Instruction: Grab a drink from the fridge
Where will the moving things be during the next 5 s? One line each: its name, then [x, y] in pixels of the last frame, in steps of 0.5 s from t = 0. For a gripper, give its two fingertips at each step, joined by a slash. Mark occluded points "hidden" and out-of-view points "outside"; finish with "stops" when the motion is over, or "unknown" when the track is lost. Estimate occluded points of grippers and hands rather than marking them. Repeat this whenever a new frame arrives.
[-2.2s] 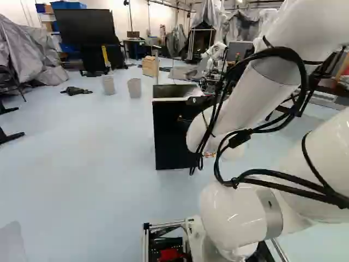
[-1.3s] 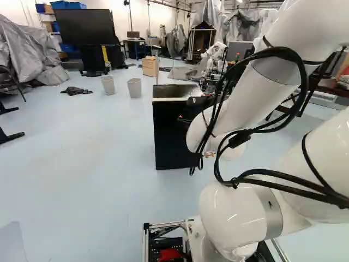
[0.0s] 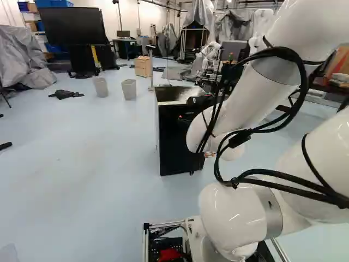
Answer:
black mini fridge door: [184, 140] [188, 142] [193, 142] [197, 142] stops
robot's right gripper: [180, 118]/[204, 117] [180, 118]/[204, 117] [180, 118]/[204, 117] [180, 118]/[204, 117] [180, 118]/[204, 117] [180, 117]/[204, 117] [177, 118]/[201, 119] [174, 117]/[197, 119] [171, 116]/[193, 118] [171, 114]/[192, 117] [171, 111]/[193, 116]

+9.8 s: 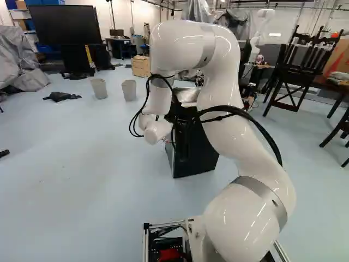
black mini fridge door: [199, 141] [199, 141] [199, 141] [199, 141] [199, 141] [200, 142] [200, 144] [201, 146] [203, 148] [204, 150] [206, 151]
robot's right gripper: [177, 110]/[194, 118] [177, 110]/[194, 118] [177, 110]/[194, 119] [178, 111]/[195, 119] [178, 111]/[195, 119] [179, 111]/[196, 120] [180, 111]/[197, 120] [181, 112]/[197, 121] [182, 114]/[200, 123] [185, 116]/[203, 126] [188, 119]/[206, 129]

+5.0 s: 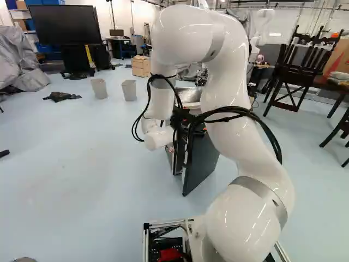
black mini fridge door: [206, 151] [206, 152] [206, 152] [207, 152] [209, 154] [211, 156] [215, 158] [219, 160] [224, 161] [230, 162] [236, 162]
green drink can: hidden hidden hidden hidden hidden hidden hidden hidden hidden [219, 158] [226, 161]
robot's right gripper: [188, 119]/[206, 129] [190, 120]/[209, 131] [193, 122]/[212, 133] [196, 123]/[216, 135] [200, 126]/[221, 137] [206, 129]/[227, 141] [213, 132]/[235, 145] [221, 135]/[244, 149] [231, 137]/[254, 153] [241, 139]/[263, 157] [251, 141]/[271, 161]

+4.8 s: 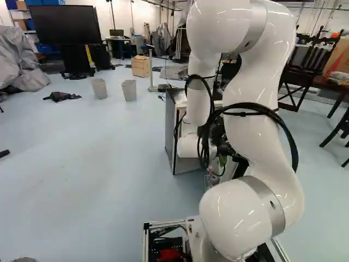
black mini fridge door: [234, 162] [240, 162] [243, 161] [246, 160] [247, 160] [248, 159] [249, 159] [250, 158] stops
green drink can: [223, 160] [230, 162] [234, 162] [238, 162] [239, 162] [240, 162] [241, 162] [242, 162] stops
robot's right gripper: [247, 140]/[268, 159] [257, 142]/[276, 163] [268, 144]/[284, 166] [276, 144]/[289, 167] [276, 142]/[288, 165] [276, 140]/[287, 162] [277, 138]/[286, 160] [278, 136]/[285, 157] [278, 134]/[285, 155] [278, 136]/[287, 158] [269, 136]/[286, 157]

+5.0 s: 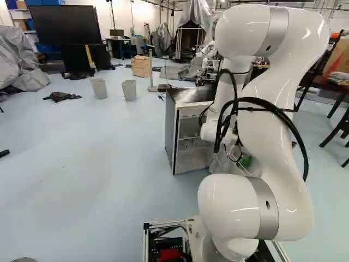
robot's right gripper: [269, 136]/[286, 157] [252, 133]/[275, 149] [231, 129]/[256, 140] [216, 126]/[241, 133] [202, 129]/[224, 132] [197, 131]/[219, 134] [197, 131]/[219, 134] [204, 129]/[226, 134] [213, 127]/[235, 134] [223, 125]/[242, 136] [226, 122]/[243, 134]

